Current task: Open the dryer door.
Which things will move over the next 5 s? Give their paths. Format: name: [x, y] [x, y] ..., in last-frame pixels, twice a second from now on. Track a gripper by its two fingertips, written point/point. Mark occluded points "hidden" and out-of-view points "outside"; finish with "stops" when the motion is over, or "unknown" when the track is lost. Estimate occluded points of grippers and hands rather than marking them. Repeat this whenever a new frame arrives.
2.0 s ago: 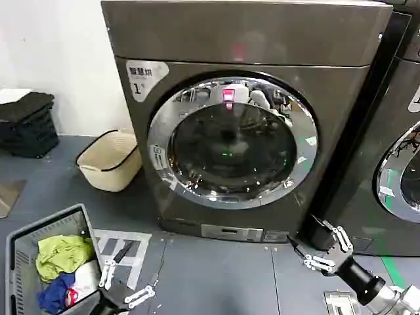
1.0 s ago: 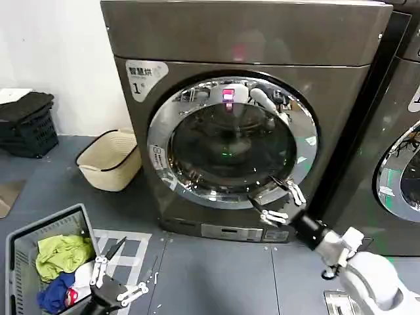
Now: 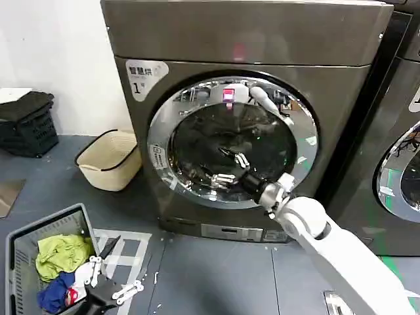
round chrome and glass dryer door: [232, 143] [232, 143] [232, 143] [232, 143] [231, 145] [230, 153] [230, 166] [235, 180] [245, 193] [257, 203] [270, 211]
left gripper: [121, 235]/[152, 254] [116, 234]/[148, 252] [112, 233]/[145, 251] [110, 230]/[143, 247] [102, 223]/[135, 240] [87, 206]/[119, 221] [73, 183]/[105, 197] [76, 164]/[106, 177] [129, 159]/[153, 179] [179, 164]/[196, 191] [225, 175]/[234, 210]
right gripper: [199, 165]/[219, 148] [182, 163]/[202, 146] [165, 160]/[186, 144] [153, 164]/[174, 145] [148, 178]/[166, 155] [161, 208]/[169, 179] [186, 252]/[181, 213] [216, 287]/[210, 233] [265, 286]/[270, 238] outside outside

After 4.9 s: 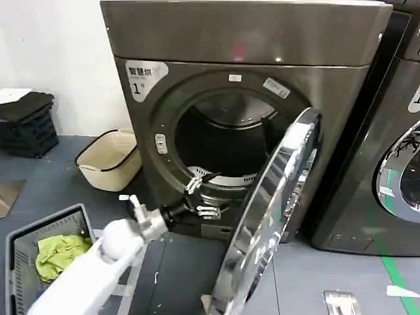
round chrome and glass dryer door: [268, 211] [295, 217] [348, 219] [384, 211] [390, 196] stops
left gripper: [220, 173]/[230, 207] [255, 184]/[266, 221] [291, 196]/[305, 229] [327, 206]/[342, 240] [351, 203]/[365, 236] [351, 208]/[365, 241] [322, 217]/[332, 254] [250, 228]/[250, 260] [172, 238]/[162, 264] [119, 239]/[103, 256] [92, 234]/[77, 249]

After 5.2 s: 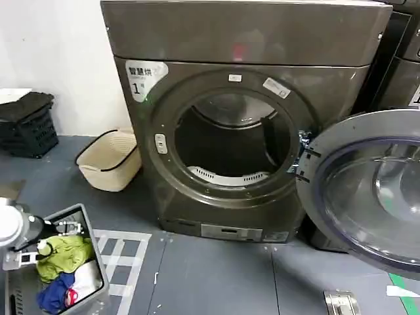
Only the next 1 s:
left gripper: [87, 231]/[72, 247] [81, 230]/[67, 246] [76, 230]/[62, 246]

